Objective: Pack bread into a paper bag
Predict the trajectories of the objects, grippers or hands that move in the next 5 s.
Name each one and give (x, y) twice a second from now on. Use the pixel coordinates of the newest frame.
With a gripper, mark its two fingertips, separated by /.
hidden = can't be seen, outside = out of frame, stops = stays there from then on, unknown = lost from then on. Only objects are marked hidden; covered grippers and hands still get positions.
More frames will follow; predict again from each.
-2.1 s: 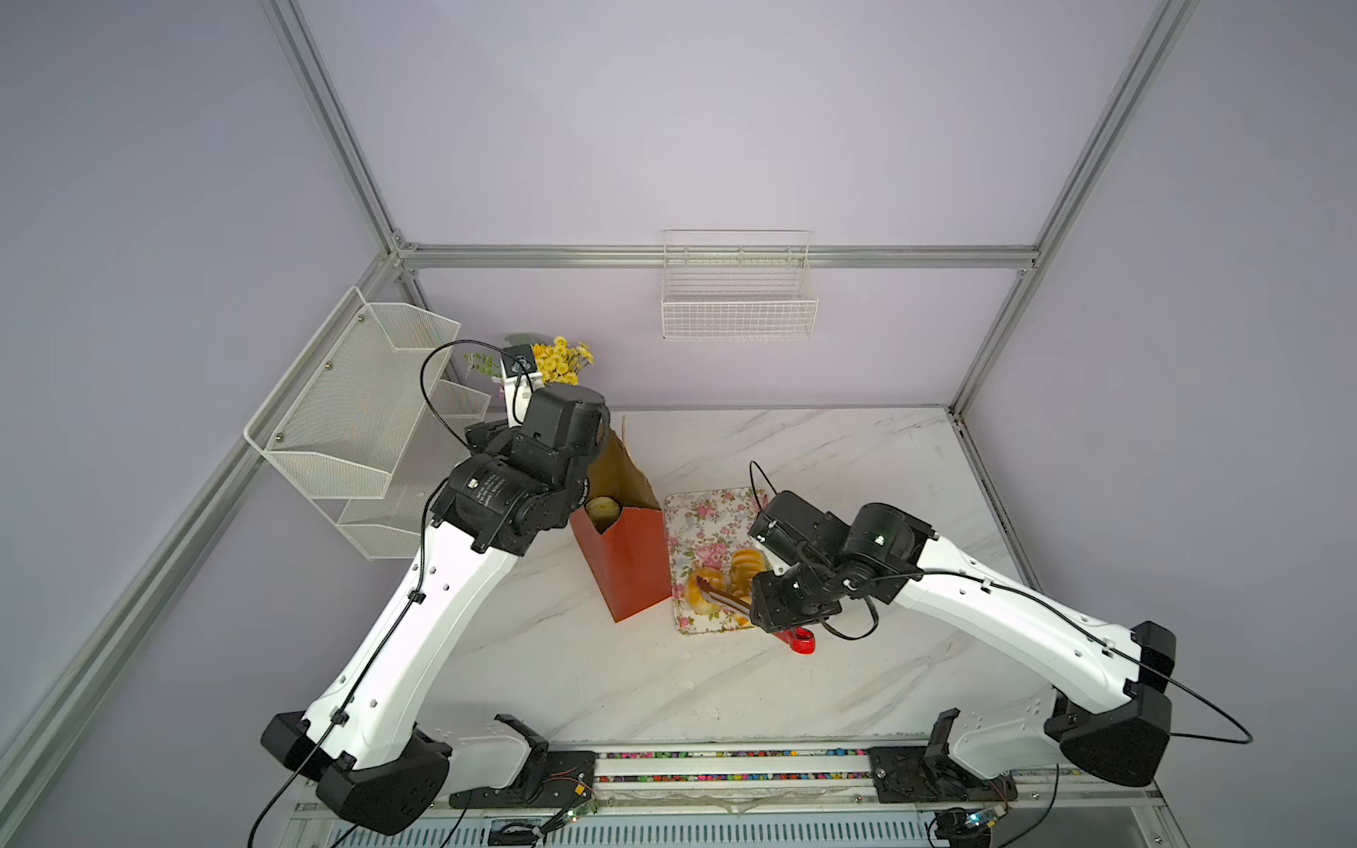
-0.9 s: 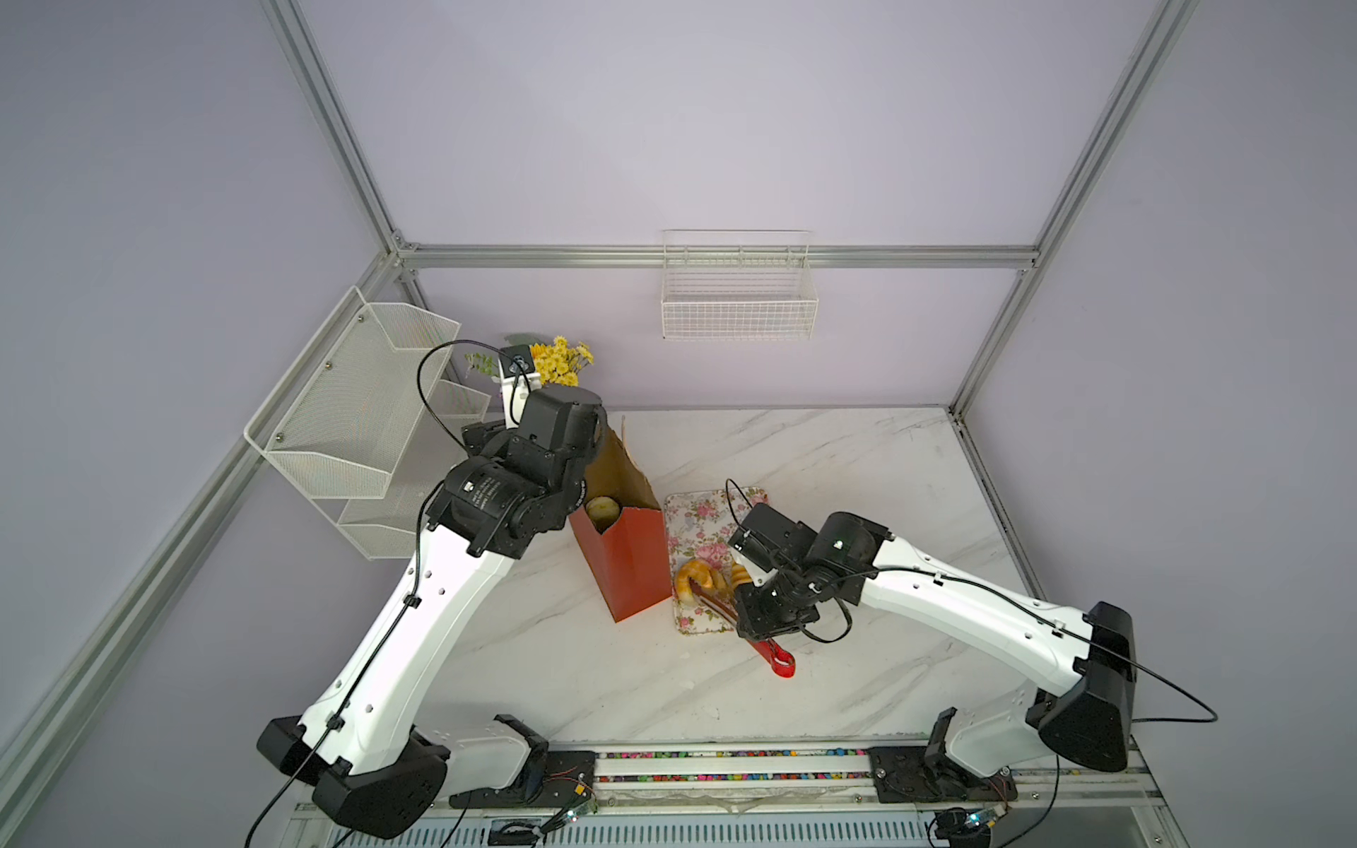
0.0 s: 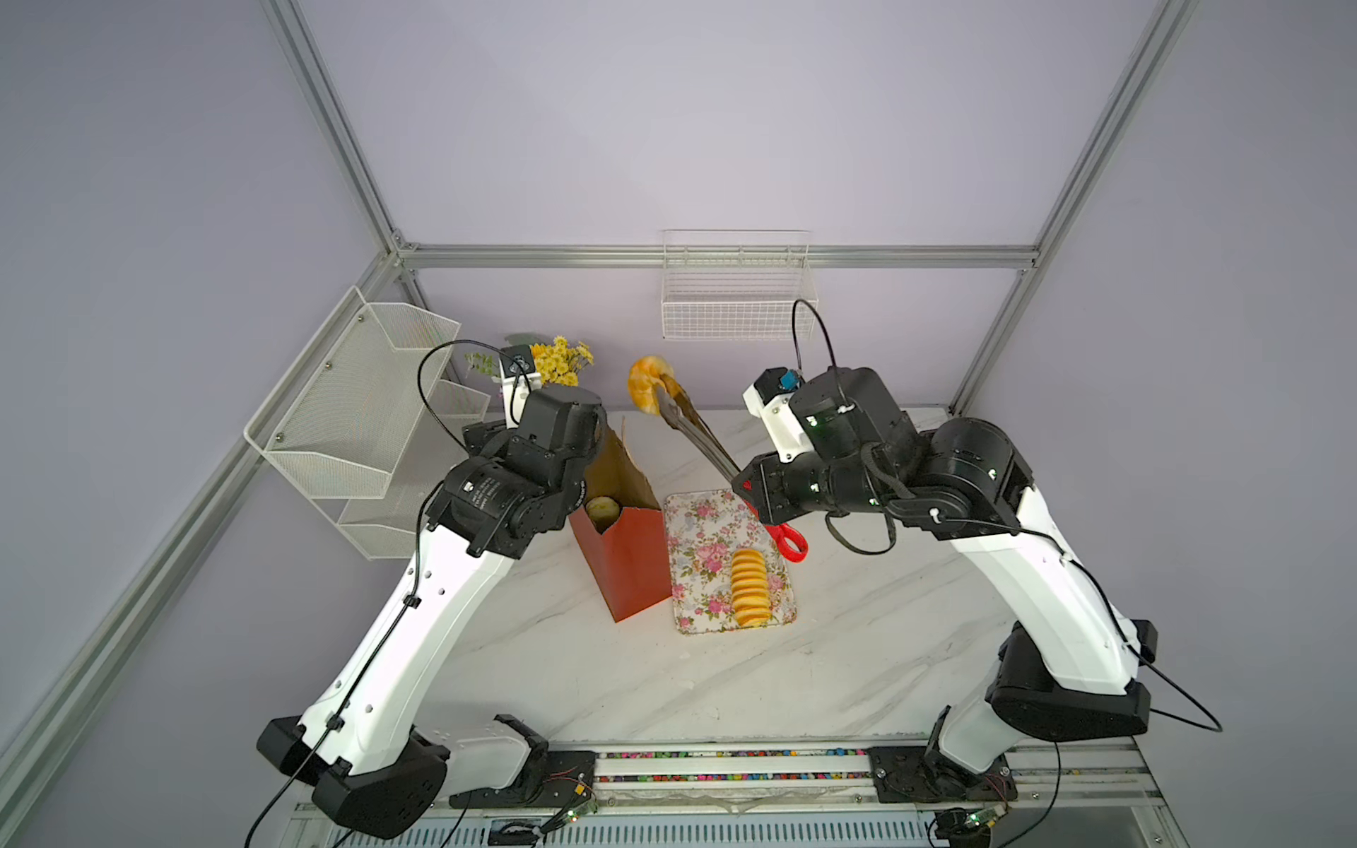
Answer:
round golden bread: (651, 384) (608, 417) (612, 462) hidden hidden hidden hidden hidden hidden hidden hidden
red-handled metal tongs: (727, 466) (689, 486) (695, 519) (693, 530) (704, 475) (791, 496) (786, 573) (786, 620) (788, 647) (791, 674) (791, 674)
robot's right gripper: (732, 487)/(739, 485) (690, 504)/(696, 501) (700, 534)/(706, 532) (696, 542)/(712, 536) (711, 491)/(723, 485) (786, 509)/(801, 504) (793, 597)/(817, 595) (781, 601)/(807, 600) (786, 613)/(813, 612) (774, 627)/(790, 626) (797, 662)/(837, 658)

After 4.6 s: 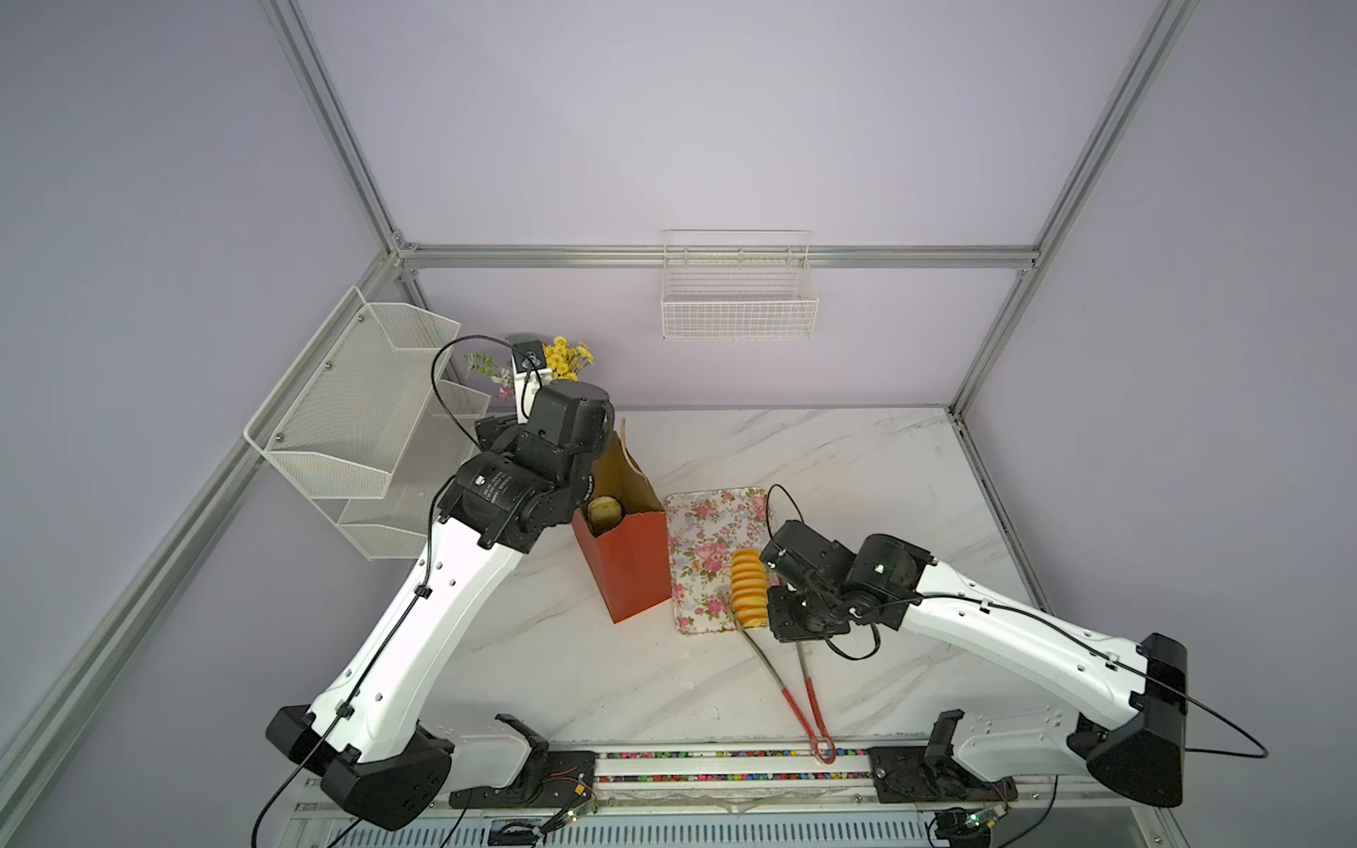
long ridged bread: (749, 587) (749, 587) (749, 587) (749, 587) (743, 579) (718, 518) (635, 430) (597, 442) (601, 474) (605, 473) (604, 490)
red-handled metal tongs: (791, 674) (791, 674) (791, 674) (789, 676) (777, 661) (757, 607) (696, 534) (658, 529) (656, 546) stops
robot's left gripper: (499, 421)/(571, 408) (503, 423)/(575, 410) (514, 417)/(585, 406) (515, 415)/(586, 404) (514, 415)/(585, 403) (509, 416)/(581, 404) (503, 416)/(576, 403) (476, 402)/(555, 388) (462, 379)/(544, 365) (475, 386)/(555, 374) (479, 390)/(557, 378)
robot's right gripper: (771, 624)/(788, 624) (802, 674)/(841, 669) (780, 691)/(817, 684) (780, 703)/(814, 695) (776, 685)/(794, 682) (758, 640)/(772, 637) (678, 526)/(690, 520) (663, 569)/(672, 563) (667, 580)/(677, 575) (678, 582)/(690, 575) (674, 581)/(691, 571)

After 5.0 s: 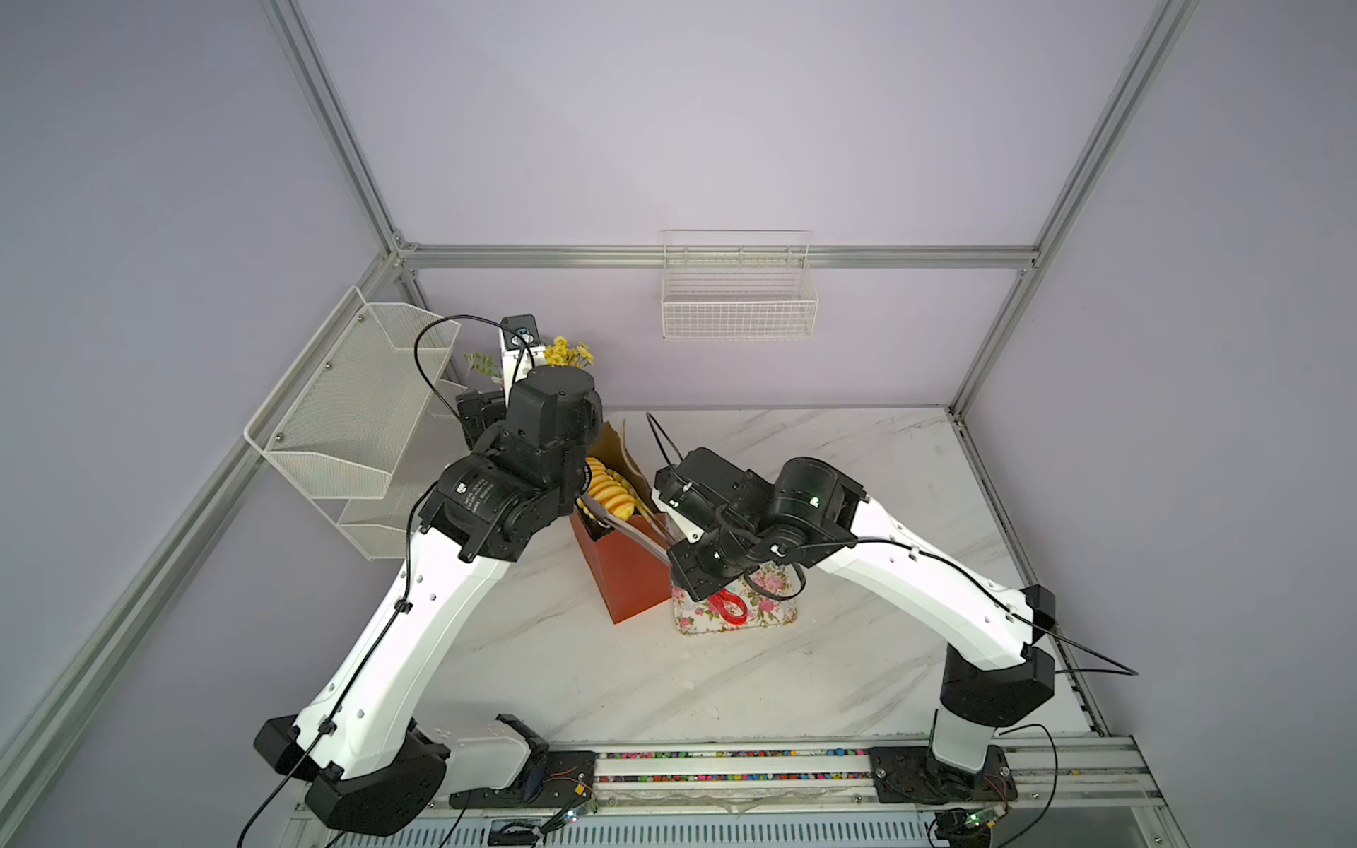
red-handled metal tongs: (664, 545) (662, 543) (664, 549) (703, 497) (822, 491) (871, 617) (840, 625) (857, 611) (828, 583) (807, 546) (806, 543)
robot's right gripper: (674, 581)/(691, 571) (668, 580)/(689, 567) (669, 574)/(685, 565) (695, 519)/(709, 509) (819, 519)/(835, 513) (869, 635)/(883, 635) (833, 639)/(851, 638) (846, 632)/(865, 635) (818, 598)/(835, 601) (797, 563)/(821, 565) (809, 530)/(840, 531)

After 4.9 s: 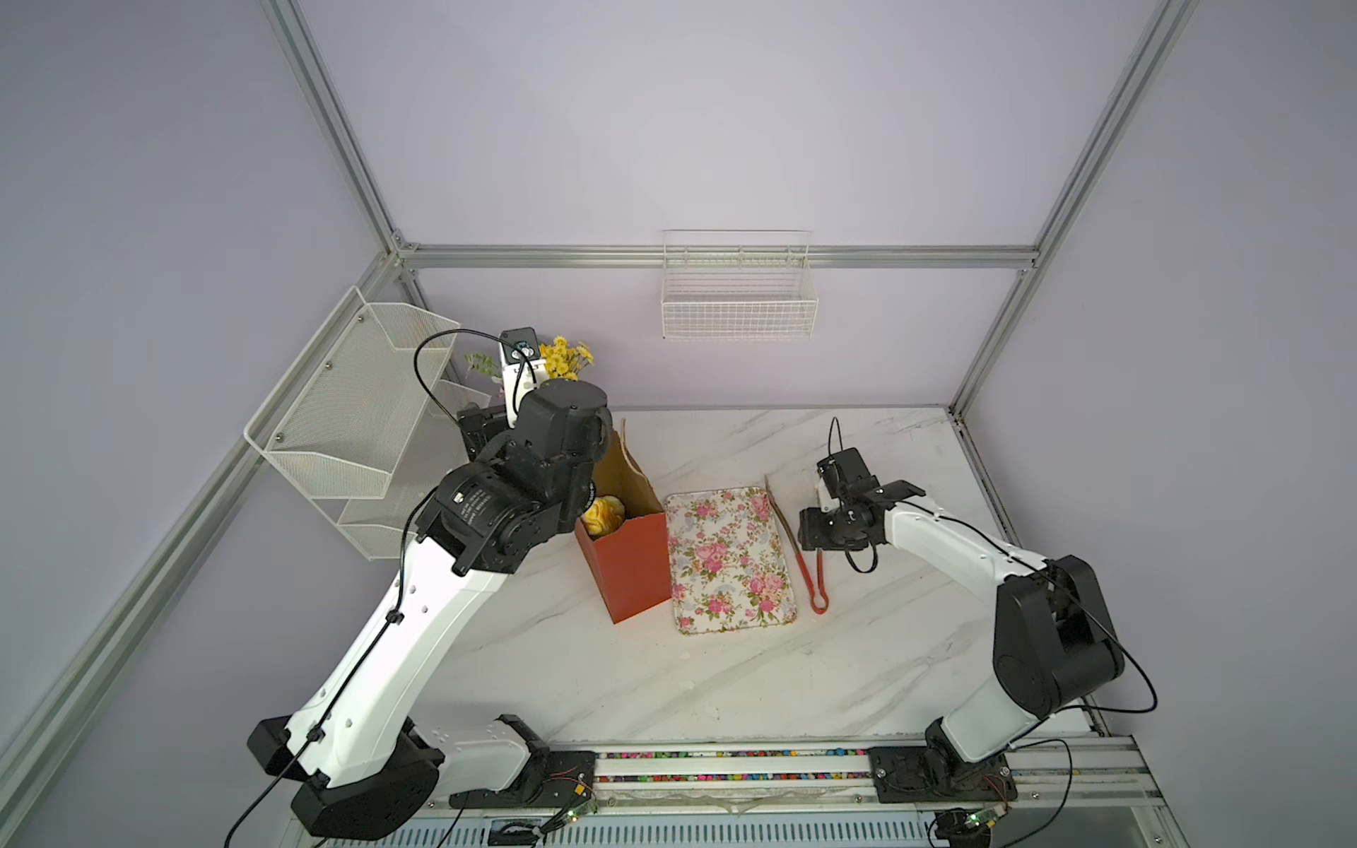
robot's left gripper: (481, 405)/(561, 389) (472, 472)/(553, 463) (478, 555)/(549, 535) (473, 573)/(541, 541) (496, 586)/(550, 552) (498, 564)/(548, 537) (503, 530)/(555, 517) (517, 532)/(567, 528) (519, 521)/(570, 519) stops
robot's right gripper: (801, 537)/(831, 537) (841, 506)/(878, 504) (839, 519)/(876, 516) (846, 523)/(883, 519) (851, 526)/(887, 523) (853, 526)/(891, 523) (845, 529)/(881, 526) (837, 553)/(880, 553) (861, 549)/(917, 550) (855, 542)/(903, 546) (850, 540)/(896, 540)

